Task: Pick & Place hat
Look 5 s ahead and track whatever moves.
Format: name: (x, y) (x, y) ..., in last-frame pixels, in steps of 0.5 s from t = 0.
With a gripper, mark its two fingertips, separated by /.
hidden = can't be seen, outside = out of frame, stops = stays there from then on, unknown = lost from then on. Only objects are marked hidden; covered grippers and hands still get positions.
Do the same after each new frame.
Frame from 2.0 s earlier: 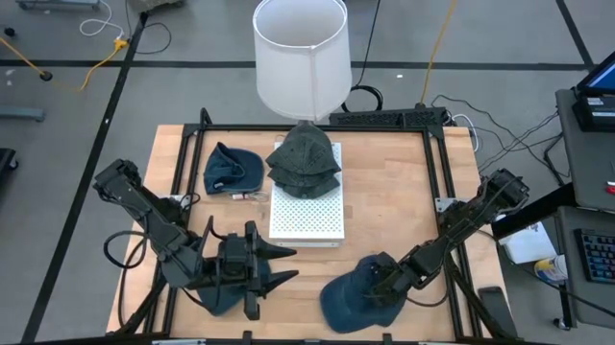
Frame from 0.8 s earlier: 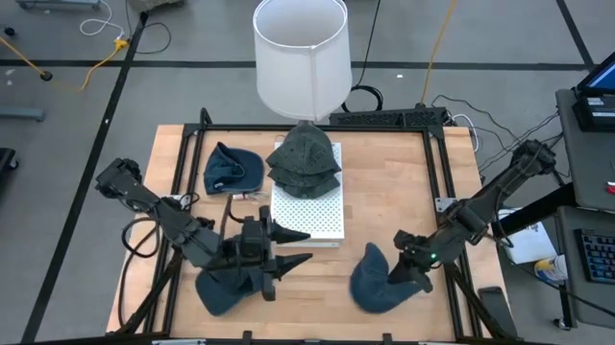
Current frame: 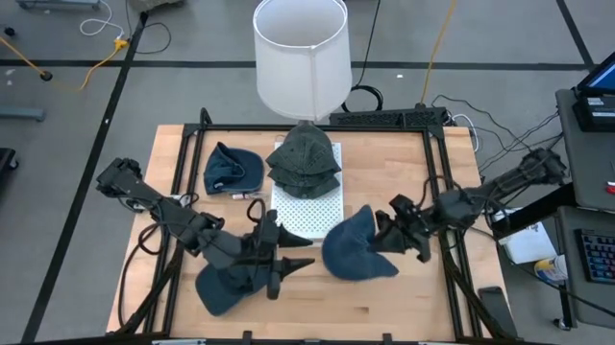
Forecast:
blue baseball cap: (355, 247) (337, 237) (313, 217) (302, 203) (303, 210) (307, 203) (307, 200) (309, 205) stops
robot's left gripper: (312, 243)/(314, 260) (310, 266)/(308, 284) (269, 244)/(267, 263) (254, 231)/(251, 249) (255, 222)/(253, 240) (255, 213)/(255, 231) (258, 206)/(259, 223) (258, 206)/(259, 223) (258, 207)/(259, 224) (258, 206)/(259, 223) (243, 226)/(244, 240)
robot's right gripper: (367, 248)/(366, 248) (349, 229)/(349, 228) (318, 214)/(318, 213) (309, 189)/(308, 188) (309, 195)/(308, 194) (309, 185)/(309, 184) (304, 171)/(303, 170) (306, 182)/(306, 181) (309, 177)/(307, 172) (309, 174)/(309, 158) (304, 206)/(306, 190)

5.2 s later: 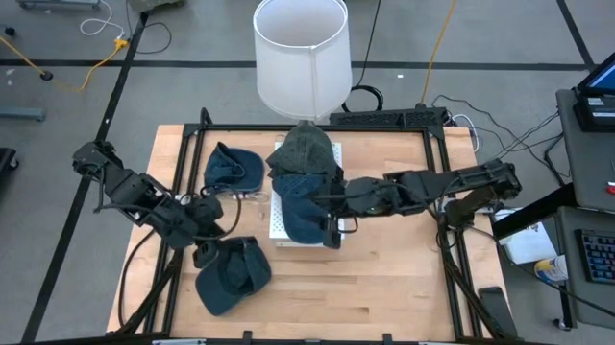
dark teal baseball cap: (234, 276) (234, 276) (234, 276) (234, 276) (234, 276) (241, 290) (253, 297) (252, 276) (260, 255) (284, 248) (301, 250)
robot's left gripper: (227, 234)/(231, 246) (205, 240)/(213, 250) (199, 249)/(208, 257) (206, 257)/(213, 265) (205, 265)/(210, 272) (212, 276)/(212, 276) (223, 303)/(223, 303) (229, 291)/(229, 291) (240, 268)/(240, 268) (266, 270)/(266, 270) (284, 269)/(284, 269)
robot's right gripper: (299, 216)/(300, 199) (297, 226)/(298, 208) (299, 237)/(297, 219) (298, 237)/(296, 218) (295, 236)/(293, 217) (294, 236)/(293, 217) (310, 257)/(303, 237) (321, 243)/(320, 221) (320, 243)/(320, 221) (311, 230)/(312, 208) (319, 239)/(320, 219)

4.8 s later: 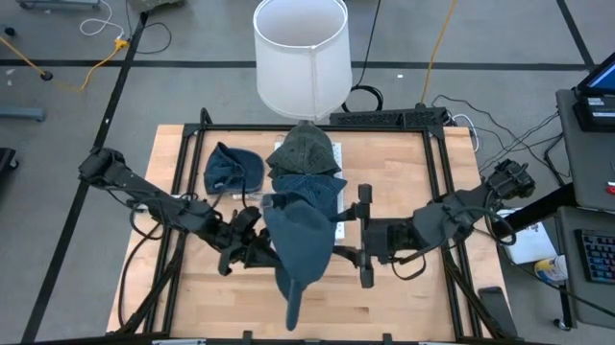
dark teal baseball cap: (300, 248) (304, 254) (350, 280) (393, 265) (378, 260) (377, 275) (319, 260) (301, 215) (305, 211) (310, 207) (310, 205)
robot's left gripper: (282, 265)/(282, 265) (283, 270)/(282, 270) (282, 268)/(277, 272) (282, 262)/(279, 265) (278, 267)/(276, 269) (272, 271)/(268, 272) (259, 232)/(253, 238) (237, 219)/(229, 225) (236, 224)/(228, 231) (246, 208)/(241, 214) (251, 189)/(248, 195)
robot's right gripper: (319, 246)/(318, 223) (327, 240)/(327, 236) (373, 268)/(371, 266) (386, 256)/(385, 254) (399, 234)/(398, 232) (404, 279)/(402, 278) (341, 251)/(340, 250) (311, 205)/(311, 204) (327, 193)/(327, 192) (330, 189)/(330, 187) (318, 187)/(318, 185)

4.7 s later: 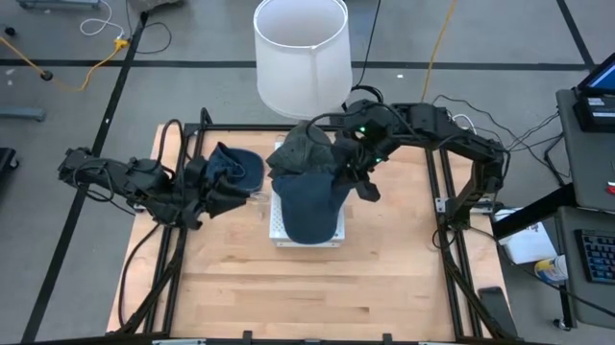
robot's left gripper: (250, 196)/(246, 202) (251, 189)/(248, 195) (251, 189)/(249, 195) (251, 190)/(248, 196) (250, 195)/(247, 201) (250, 195)/(247, 201) (250, 195)/(246, 201) (249, 194)/(246, 201) (253, 196)/(251, 204) (240, 187)/(243, 192) (226, 189)/(231, 194)
robot's right gripper: (331, 188)/(330, 186) (314, 179)/(313, 177) (306, 171)/(306, 168) (306, 178)/(304, 167) (304, 176)/(304, 156) (296, 203)/(293, 183) (295, 206)/(293, 191) (299, 196)/(299, 180) (310, 206)/(311, 187) (314, 209)/(314, 189) (321, 199)/(321, 179)

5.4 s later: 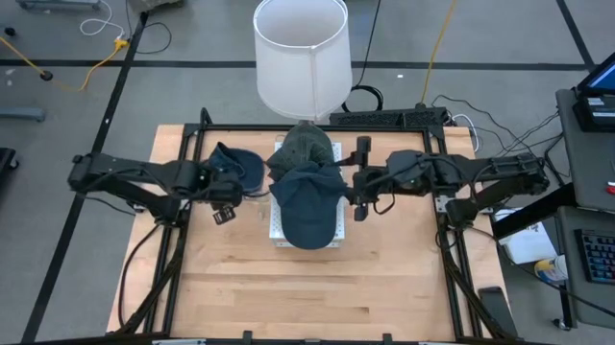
robot's left gripper: (221, 189)/(224, 196) (223, 184)/(225, 191) (227, 190)/(228, 198) (231, 190)/(234, 197) (225, 188)/(229, 194) (217, 187)/(221, 193) (214, 191)/(215, 192) (215, 188)/(215, 188) (217, 179)/(217, 179) (226, 171)/(226, 171) (233, 190)/(233, 190)
robot's right gripper: (325, 186)/(326, 167) (326, 189)/(325, 170) (325, 187)/(325, 168) (326, 187)/(325, 168) (325, 185)/(324, 167) (324, 185)/(323, 167) (321, 186)/(320, 170) (321, 183)/(320, 172) (321, 182)/(320, 172) (321, 198)/(321, 182) (314, 222)/(314, 209)

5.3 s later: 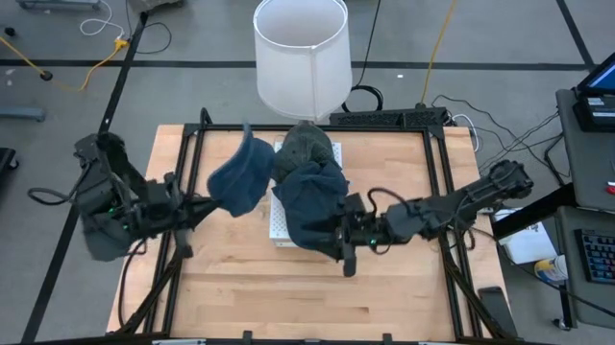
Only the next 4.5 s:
blue baseball cap: (243, 175) (238, 192) (260, 210) (274, 208) (274, 207) (275, 208) (278, 208) (307, 218) (356, 236) (369, 227)
robot's left gripper: (224, 200)/(224, 200) (208, 227)/(208, 227) (236, 248)/(236, 248) (258, 244)/(258, 244) (256, 246)/(256, 246) (259, 246)/(259, 246) (257, 242)/(257, 243) (250, 250)/(252, 257) (252, 256)/(253, 262) (257, 247)/(259, 253)
robot's right gripper: (301, 239)/(301, 226) (284, 242)/(284, 230) (291, 240)/(290, 229) (303, 229)/(304, 219) (304, 226)/(305, 216) (302, 227)/(299, 216) (304, 236)/(304, 235) (354, 222)/(354, 220) (370, 226)/(369, 224) (365, 234)/(364, 233)

